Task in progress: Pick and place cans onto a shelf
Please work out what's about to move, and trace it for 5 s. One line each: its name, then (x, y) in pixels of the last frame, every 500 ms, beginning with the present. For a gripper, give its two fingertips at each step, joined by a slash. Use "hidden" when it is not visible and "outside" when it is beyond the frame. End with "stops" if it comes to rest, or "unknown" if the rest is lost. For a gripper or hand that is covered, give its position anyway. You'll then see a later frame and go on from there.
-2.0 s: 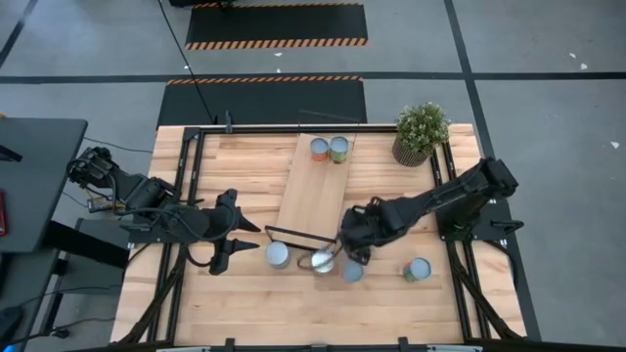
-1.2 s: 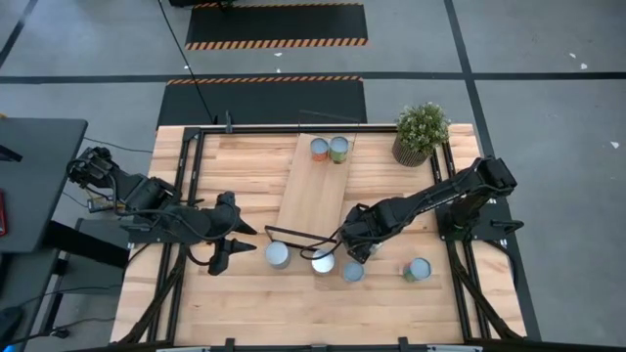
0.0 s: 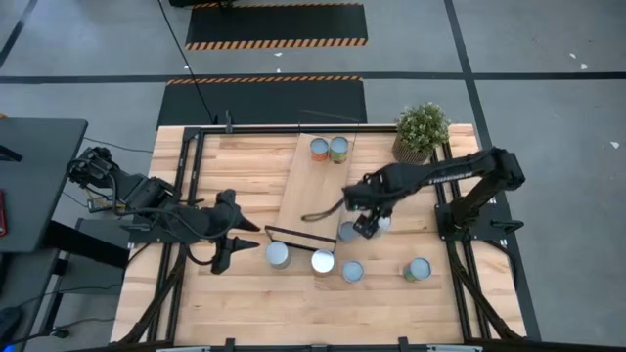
teal and yellow can: (379, 225) (359, 205) (338, 186) (337, 184) (339, 184) (339, 184) (339, 184) (336, 179) (332, 170) stops
robot's right gripper: (367, 226)/(380, 210) (350, 193)/(366, 183) (324, 178)/(340, 170) (327, 180)/(345, 171) (325, 174)/(343, 162) (351, 180)/(366, 161) (351, 195)/(366, 178) (339, 179)/(357, 164) (329, 187)/(341, 166) (316, 168)/(324, 146) (321, 165)/(328, 143)

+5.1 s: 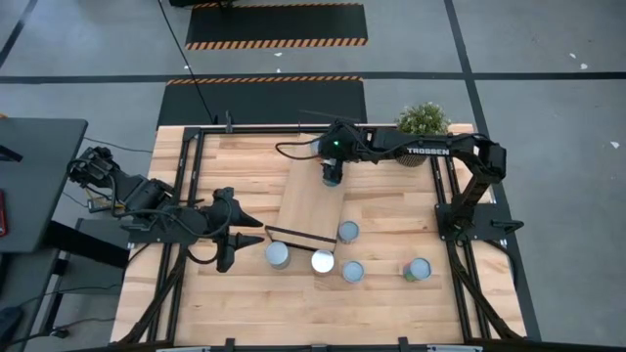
robot's right gripper: (322, 164)/(329, 142) (329, 158)/(337, 136) (331, 167)/(337, 145) (333, 161)/(343, 141) (329, 172)/(337, 150) (340, 220)/(343, 196) (353, 256)/(355, 231) (356, 280)/(358, 254) (357, 284)/(352, 257) stops

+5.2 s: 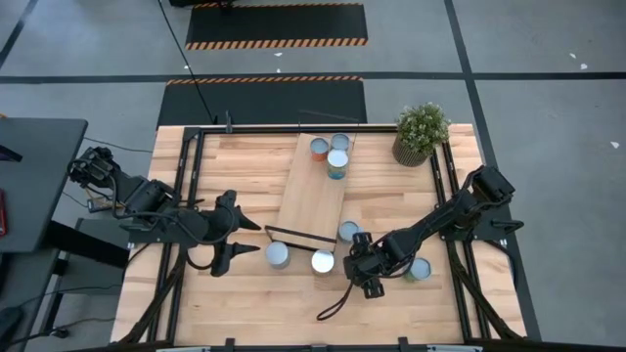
short pink can: hidden hidden hidden (310, 189) (310, 188) (309, 186) (311, 164) (311, 163) hidden (311, 163) (311, 163)
robot's left gripper: (261, 230)/(260, 248) (263, 226)/(263, 244) (266, 215)/(268, 231) (244, 224)/(247, 238) (244, 225)/(247, 239) (244, 225)/(247, 239) (244, 223)/(248, 237) (246, 217)/(249, 231) stops
robot's right gripper: (358, 279)/(355, 260) (361, 243)/(362, 223) (331, 209)/(333, 189) (304, 199)/(304, 180) (307, 198)/(307, 176) (306, 194)/(305, 171) (302, 167)/(307, 144) (312, 168)/(320, 145) (298, 208)/(303, 181) (319, 278)/(307, 249) (335, 291)/(322, 264)

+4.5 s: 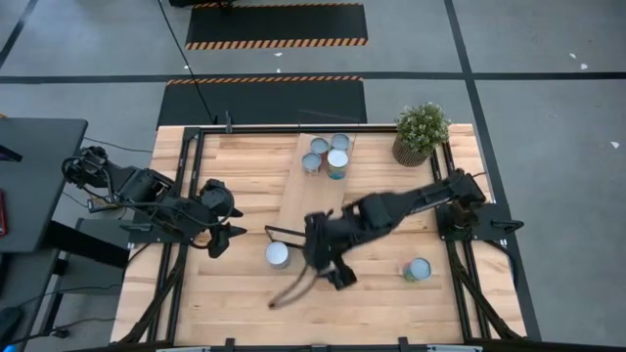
robot's left gripper: (243, 216)/(247, 231) (243, 216)/(248, 231) (243, 219)/(247, 234) (242, 218)/(246, 232) (242, 219)/(246, 234) (243, 220)/(247, 234) (245, 220)/(248, 235) (250, 222)/(253, 236) stops
robot's right gripper: (319, 278)/(307, 249) (335, 291)/(322, 264) (368, 278)/(361, 249) (386, 267)/(395, 243) (401, 266)/(420, 249) (378, 262)/(392, 244) (364, 246)/(377, 226) (358, 260)/(367, 238) (339, 299)/(342, 272) (324, 289)/(319, 261) (328, 293)/(316, 264)

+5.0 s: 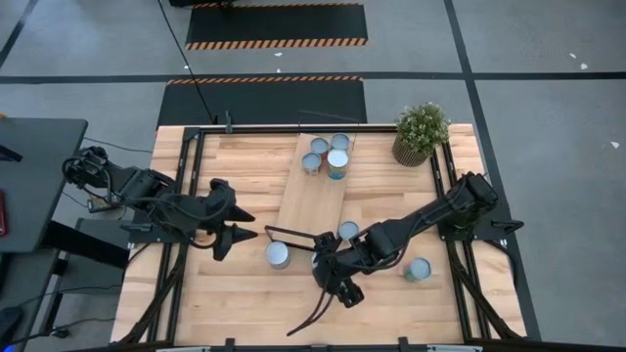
tall orange can: (323, 262) (323, 262) (323, 262) (323, 262) (323, 262) (326, 263) (340, 265) hidden hidden (379, 262) (379, 264)
robot's left gripper: (255, 221)/(258, 235) (262, 227)/(263, 240) (256, 262)/(255, 277) (251, 276)/(250, 291) (251, 272)/(251, 288) (251, 272)/(251, 288) (252, 274)/(252, 289) (256, 270)/(256, 285) (257, 271)/(256, 286) (255, 275)/(254, 291) (255, 275)/(254, 291)
robot's right gripper: (328, 293)/(316, 264) (326, 294)/(310, 269) (321, 279)/(309, 254) (335, 286)/(323, 263) (330, 285)/(320, 263) (334, 285)/(322, 263) (363, 289)/(348, 269) (384, 284)/(376, 259) (366, 264)/(379, 239) (362, 263)/(379, 242) (368, 273)/(384, 254)

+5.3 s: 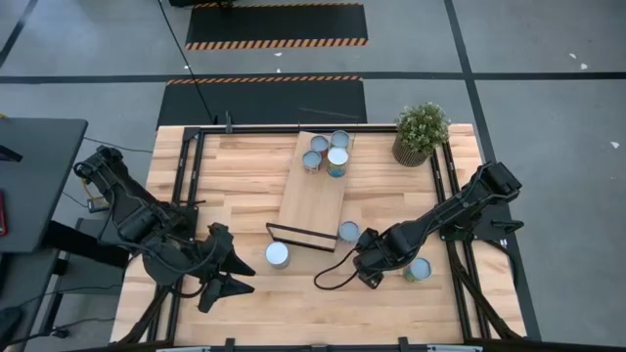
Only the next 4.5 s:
tall orange can: (379, 264) hidden (334, 186) (331, 189) (334, 182) stops
robot's left gripper: (255, 275)/(254, 291) (271, 233)/(275, 247) (275, 210)/(279, 225) (258, 211)/(260, 226) (257, 210)/(259, 225) (239, 238)/(240, 251) (245, 257)/(249, 274) (253, 261)/(262, 284) (252, 273)/(262, 293) (265, 252)/(276, 272)
robot's right gripper: (372, 272)/(384, 255) (379, 240)/(388, 221) (339, 196)/(346, 176) (331, 201)/(336, 180) (336, 187)/(340, 162) (336, 184)/(346, 160) (337, 199)/(347, 172) (341, 219)/(350, 191) (353, 230)/(362, 201) (352, 231)/(362, 203)

